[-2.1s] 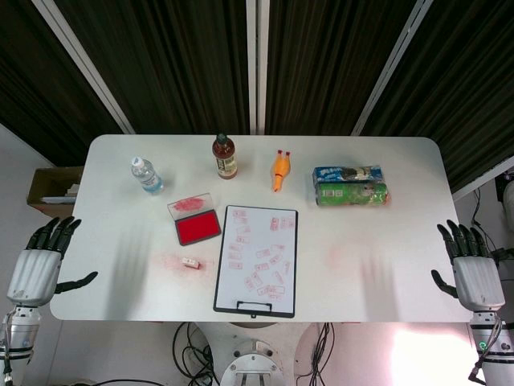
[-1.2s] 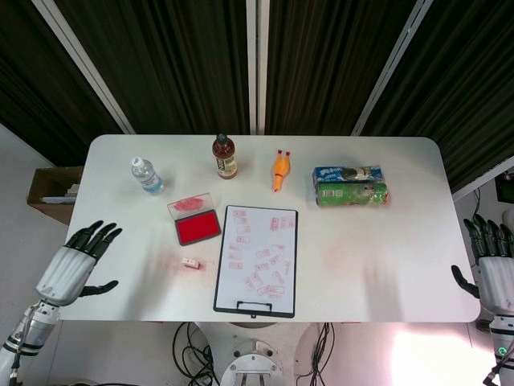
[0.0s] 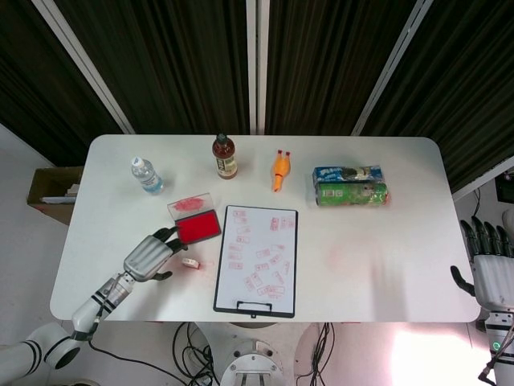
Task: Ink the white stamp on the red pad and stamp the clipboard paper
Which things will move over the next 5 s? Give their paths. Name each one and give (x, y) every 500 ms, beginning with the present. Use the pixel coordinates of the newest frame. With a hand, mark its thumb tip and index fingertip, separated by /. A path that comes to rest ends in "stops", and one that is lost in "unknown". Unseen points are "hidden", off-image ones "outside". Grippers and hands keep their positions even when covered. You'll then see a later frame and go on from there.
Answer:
small white stamp: (190, 263) (190, 263) (190, 263) (190, 263) (190, 263) (189, 263) (189, 259) (191, 246) (193, 232) (196, 225) (197, 222)
left robot hand: (172, 273)/(187, 249) (182, 270)/(193, 252) (185, 268)/(192, 255) (188, 267)/(192, 257) (190, 268)/(194, 258) (191, 267)/(194, 258) (191, 264)/(194, 255) (193, 250)/(195, 241) (195, 235)/(196, 226) (198, 229)/(198, 220) (198, 226)/(198, 217)
right robot hand: (451, 266)/(461, 220) (458, 261)/(463, 222) (459, 261)/(465, 223) (460, 262)/(466, 223) (462, 262)/(467, 223) (461, 263)/(467, 223) stops

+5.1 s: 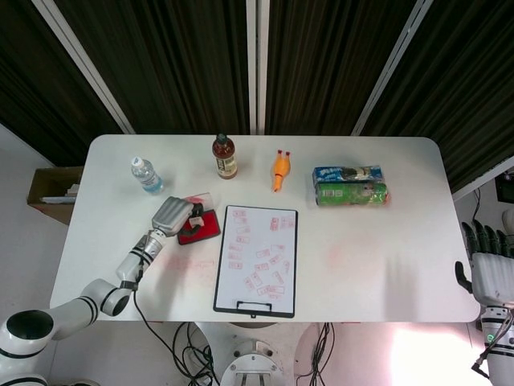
small white stamp: (197, 222) (202, 224) (226, 228) (252, 232) (259, 232) (259, 232) (259, 232) (239, 234) (196, 246) (173, 258) (171, 260)
left robot hand: (198, 226)/(198, 216) (204, 228)/(204, 219) (227, 232)/(228, 223) (254, 236)/(256, 228) (262, 236)/(264, 228) (262, 237)/(264, 228) (262, 237)/(264, 228) (242, 238)/(244, 230) (198, 250)/(200, 241) (175, 262)/(176, 253) (173, 264)/(173, 255)
right robot hand: (457, 261)/(463, 223) (461, 261)/(467, 223) (466, 264)/(474, 225) (474, 267)/(482, 227) (478, 268)/(488, 228) (478, 268)/(487, 228) (479, 268)/(489, 229) (478, 267)/(488, 227) (469, 267)/(478, 227) stops

